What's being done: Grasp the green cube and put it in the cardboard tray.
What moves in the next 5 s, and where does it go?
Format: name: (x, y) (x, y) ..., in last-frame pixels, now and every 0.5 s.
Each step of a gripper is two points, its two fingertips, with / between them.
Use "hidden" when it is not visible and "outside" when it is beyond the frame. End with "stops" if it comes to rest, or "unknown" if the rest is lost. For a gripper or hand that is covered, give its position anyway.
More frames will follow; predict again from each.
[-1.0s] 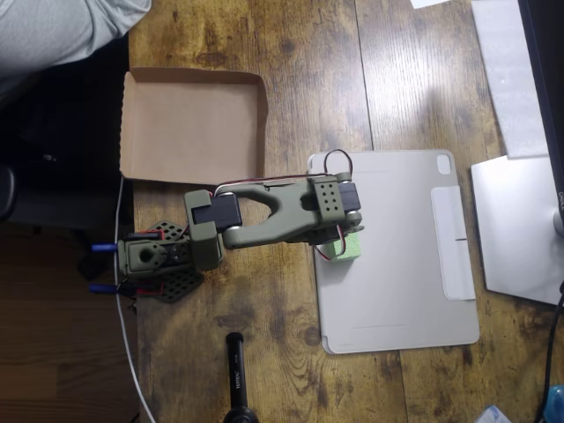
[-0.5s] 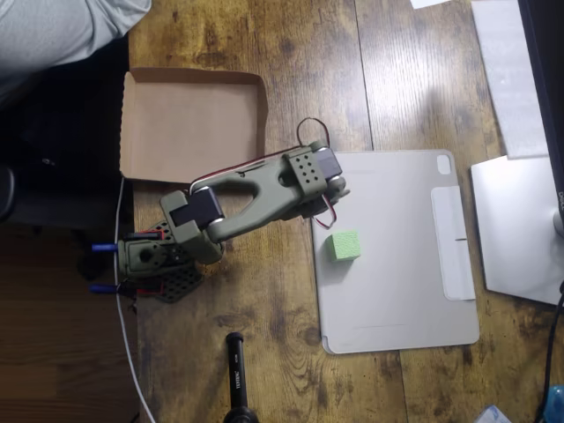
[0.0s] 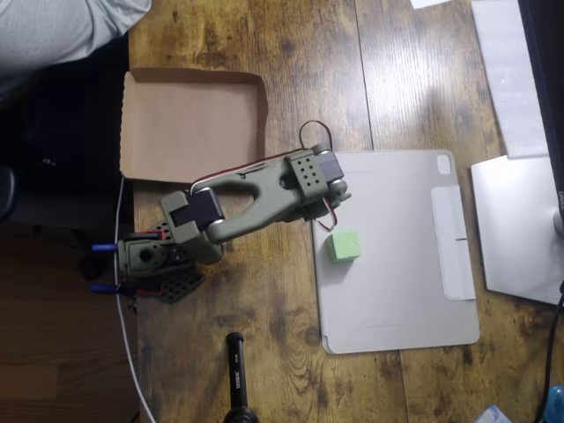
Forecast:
gripper: (258, 226)/(258, 226) (261, 228)/(261, 228) (280, 231)/(280, 231) (318, 256)/(322, 255) (309, 233)/(332, 229) (317, 251)/(349, 245) (297, 246)/(328, 241) (312, 235)/(348, 228) (316, 253)/(351, 248) (310, 252)/(341, 248) (310, 250)/(320, 249)

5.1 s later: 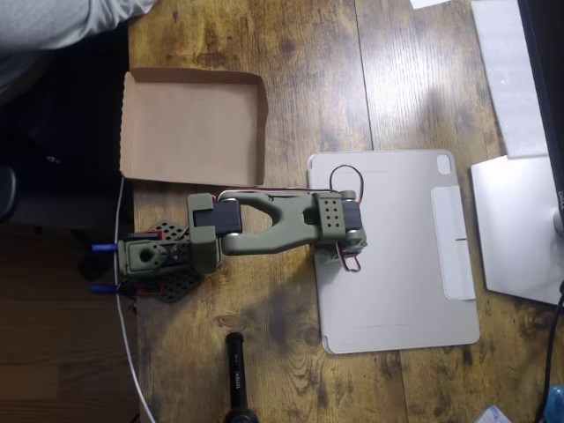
green cube: (337, 248) (288, 184) (259, 163) (235, 152) (237, 162) stops
gripper: (311, 250)/(321, 249) (277, 192)/(286, 188) (225, 164)/(230, 156) (219, 167)/(225, 156) (220, 166)/(233, 138) (286, 211)/(309, 202) (262, 234)/(268, 234) (254, 235)/(260, 235) (253, 237)/(253, 237) stops

